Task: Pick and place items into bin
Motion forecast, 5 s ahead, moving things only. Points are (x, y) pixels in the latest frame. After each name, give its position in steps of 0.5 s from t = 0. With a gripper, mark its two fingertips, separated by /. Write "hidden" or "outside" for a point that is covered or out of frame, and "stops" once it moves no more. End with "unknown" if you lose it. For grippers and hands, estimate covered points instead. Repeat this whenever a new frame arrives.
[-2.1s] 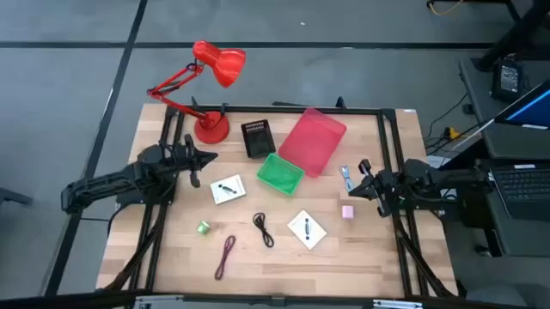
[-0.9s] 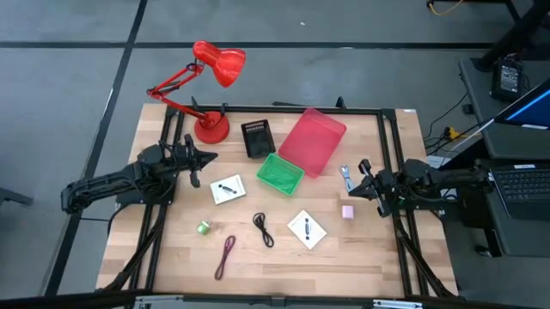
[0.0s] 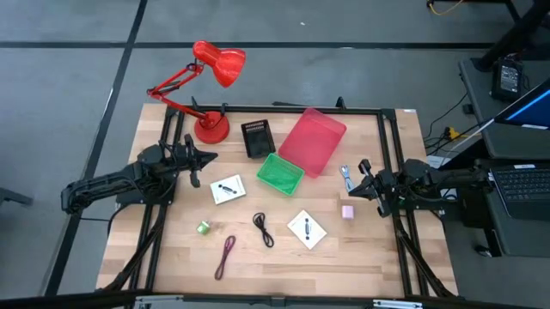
robot's right gripper: (350, 194)/(350, 194) (350, 194)/(350, 194) (350, 194)/(350, 194) (350, 194)/(350, 194) (350, 194)/(350, 194) (350, 194)/(350, 194) (350, 194)/(350, 194) (350, 194)/(350, 194) (351, 192)/(351, 192) (351, 192)/(351, 192) (346, 183)/(346, 183)

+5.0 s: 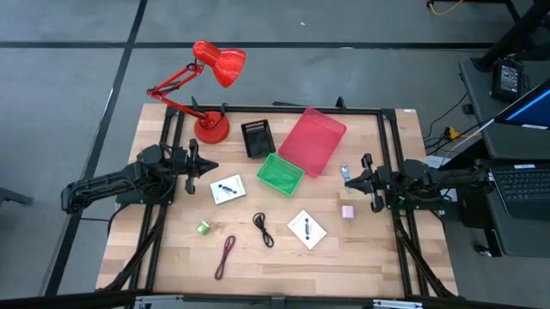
robot's left gripper: (218, 165)/(218, 166) (218, 165)/(218, 165) (216, 162)/(216, 162) (213, 154)/(213, 155) (217, 154)/(217, 154) (235, 171)/(235, 171) (247, 178)/(247, 178) (249, 176)/(249, 176) stops
robot's right gripper: (346, 184)/(346, 184) (346, 182)/(346, 182) (346, 174)/(346, 174) (344, 171)/(344, 171) (339, 168)/(339, 168) (331, 171)/(331, 171) (348, 176)/(348, 176) (349, 178)/(349, 178) (347, 182)/(351, 177) (346, 184)/(353, 178) (343, 186)/(351, 181)

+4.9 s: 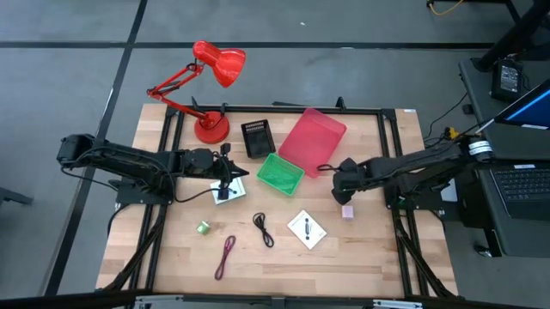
light blue coiled cable: hidden hidden hidden hidden hidden (332, 176) (316, 178) (315, 175) (313, 168) (307, 164) (291, 161)
robot's right gripper: (345, 187)/(352, 181) (344, 186)/(352, 181) (344, 185)/(348, 182) (345, 183)/(346, 183) (347, 184)/(347, 184) (339, 181)/(339, 180) (318, 181)/(318, 181) (315, 179)/(315, 179) (313, 172)/(313, 172) (308, 167)/(308, 167) (294, 165)/(294, 164)

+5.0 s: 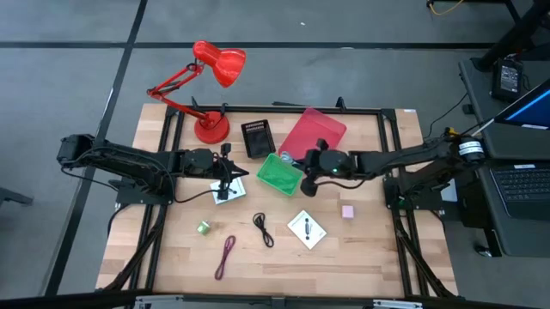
light blue coiled cable: (290, 160) (280, 167) (278, 172) (279, 173) (280, 173) (282, 173) (282, 173) hidden hidden hidden hidden
robot's left gripper: (249, 173)/(249, 173) (249, 173)/(249, 173) (249, 173)/(249, 173) (249, 173)/(249, 173) (249, 173)/(249, 174) (249, 174)/(249, 174) (245, 184)/(245, 185) (244, 193)/(244, 193) (230, 188)/(230, 188) (217, 187)/(217, 187) (213, 184)/(213, 184)
robot's right gripper: (293, 164)/(293, 164) (285, 168)/(285, 168) (285, 173)/(285, 173) (284, 176)/(284, 176) (284, 176)/(285, 173) (284, 176)/(285, 173) (275, 175)/(276, 172) (259, 196)/(258, 193) (261, 187)/(260, 184) (263, 182)/(262, 179) (260, 187)/(260, 184)

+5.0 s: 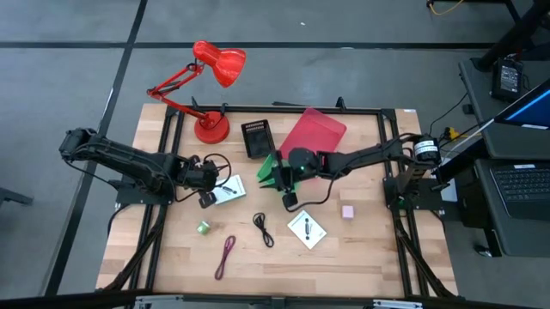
robot's right gripper: (260, 187)/(260, 184) (260, 190)/(258, 181) (251, 194)/(248, 185) (250, 195)/(247, 185) (250, 195)/(247, 185) (250, 195)/(247, 185) (253, 199)/(250, 190) (252, 200)/(249, 191) (248, 197)/(244, 188) (250, 195)/(246, 187) (245, 194)/(242, 186)

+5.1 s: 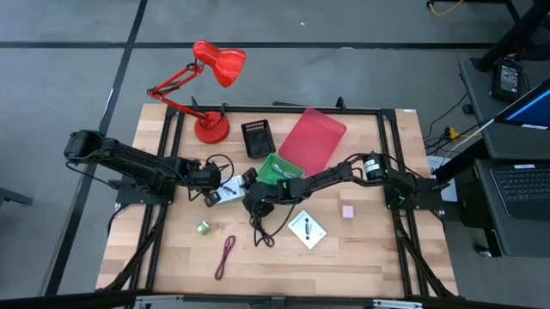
white printed box: (228, 189) (228, 189) (229, 190) (229, 190) (228, 185) (233, 178) (243, 163) (256, 154) (259, 150) (262, 145) (265, 141)
robot's left gripper: (214, 187)/(214, 187) (214, 187)/(214, 187) (216, 186)/(216, 186) (216, 185)/(216, 185) (217, 177)/(217, 177) (218, 179)/(218, 179) (225, 174)/(225, 175) (226, 171)/(226, 171) (235, 168)/(235, 168) (234, 160)/(234, 160) (234, 154)/(234, 154)
robot's right gripper: (244, 194)/(241, 186) (242, 193)/(239, 186) (240, 194)/(239, 192) (241, 192)/(240, 192) (240, 188)/(240, 188) (248, 179)/(247, 178) (255, 166)/(255, 166) (268, 159)/(268, 158) (276, 158)/(276, 157) (282, 146)/(282, 146) (275, 148)/(275, 147)

